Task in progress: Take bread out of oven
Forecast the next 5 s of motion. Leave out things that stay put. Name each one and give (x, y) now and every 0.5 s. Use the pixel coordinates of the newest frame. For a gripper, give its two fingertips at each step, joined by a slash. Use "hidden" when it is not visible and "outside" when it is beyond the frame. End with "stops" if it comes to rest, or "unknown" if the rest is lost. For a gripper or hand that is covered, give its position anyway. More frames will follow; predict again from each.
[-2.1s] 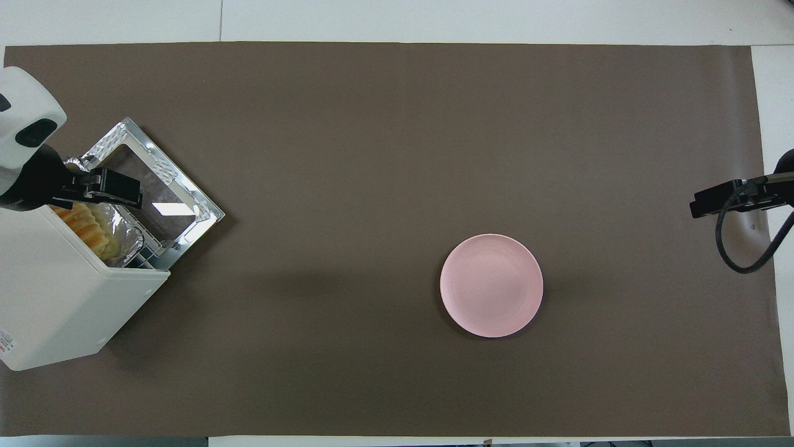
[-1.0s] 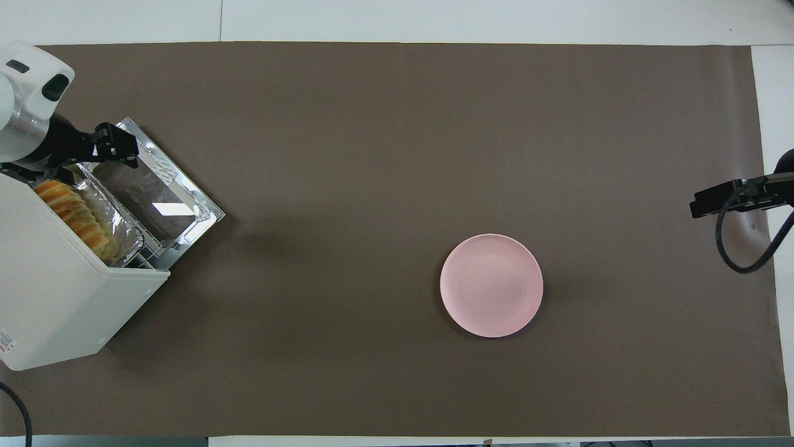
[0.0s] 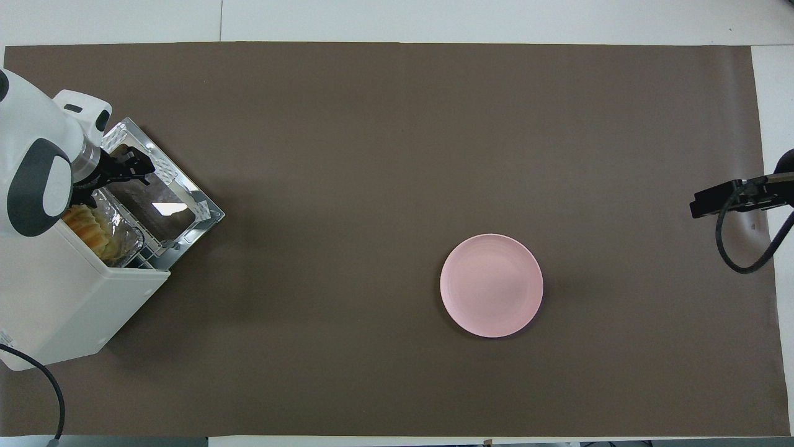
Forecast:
aluminium foil tray: (87, 223) (87, 223) (112, 212) (241, 208) (312, 232) stops
golden ridged bread: (77, 221) (82, 225) (103, 204) (233, 192) hidden hidden (310, 221) stops
robot's left gripper: (141, 179)/(92, 200) (135, 194)/(107, 208) (141, 190)/(140, 191) (276, 190)/(276, 190) (342, 227)/(341, 227) (349, 216)/(326, 217) (274, 187)/(223, 199) (162, 213)/(102, 225) (132, 242)/(69, 251) (123, 242)/(60, 250) (132, 235)/(70, 242)
robot's right gripper: (761, 201)/(697, 209) (761, 201)/(697, 209) (761, 201)/(697, 209) (761, 201)/(697, 209) (763, 201)/(698, 209) (766, 208)/(701, 215) (756, 219)/(691, 226) (588, 233)/(523, 233) (432, 252)/(380, 245) (383, 251)/(338, 241) (382, 239)/(338, 232)

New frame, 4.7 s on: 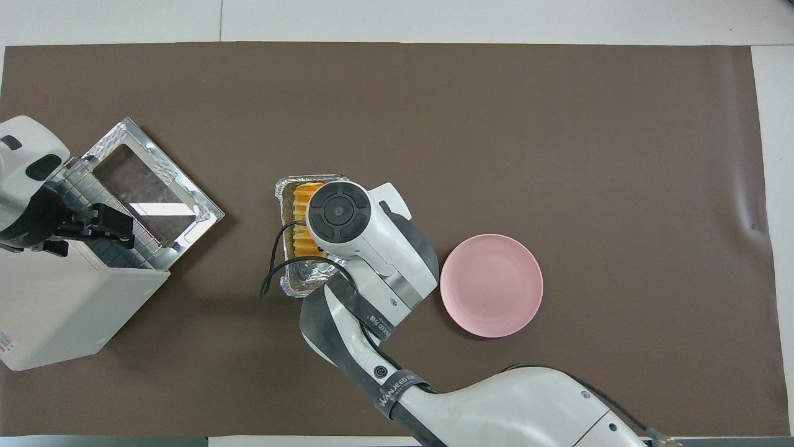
aluminium foil tray: (316, 236) (316, 236) (326, 236) (332, 237) (388, 175) (454, 146) (505, 130) (514, 132) stops
golden ridged bread: (310, 221) (310, 221) (321, 222) (328, 222) (386, 160) (449, 133) (496, 119) (502, 122) stops
robot's left gripper: (126, 238)/(63, 247) (132, 234)/(71, 241) (121, 222)/(57, 229) (116, 221)/(51, 226) stops
robot's right gripper: (382, 246)/(337, 236) (386, 231)/(342, 224) (368, 231)/(357, 229) (366, 230)/(365, 230) (419, 174)/(418, 174) (507, 131)/(506, 131) (541, 128)/(540, 127) (538, 129)/(535, 129) (563, 134)/(527, 131) (546, 129)/(501, 128) (540, 130)/(496, 130)

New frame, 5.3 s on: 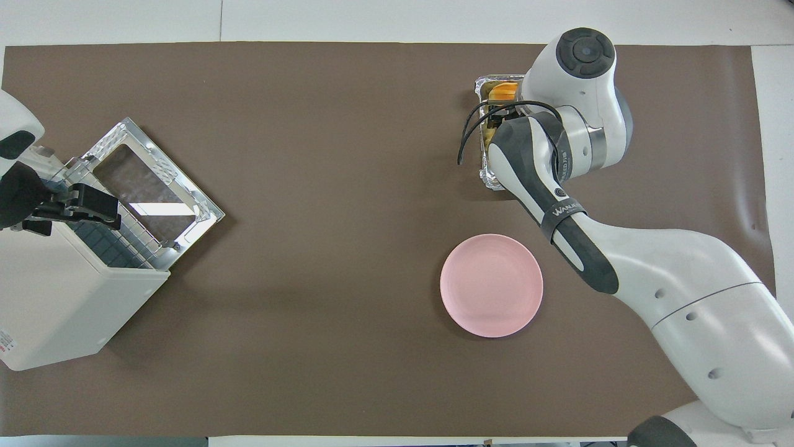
golden ridged bread: (502, 122) (506, 122) (511, 120) (525, 125) (514, 177) (487, 255) (489, 276) stops
robot's right gripper: (530, 128)/(499, 127) (514, 128)/(511, 127) (521, 128)/(518, 127) (535, 123)/(532, 123) (533, 188)/(529, 187) (488, 268)/(484, 268) (492, 285)/(489, 284) (505, 283)/(476, 280) (608, 217)/(554, 212) (735, 217)/(670, 223) (772, 212)/(704, 217)

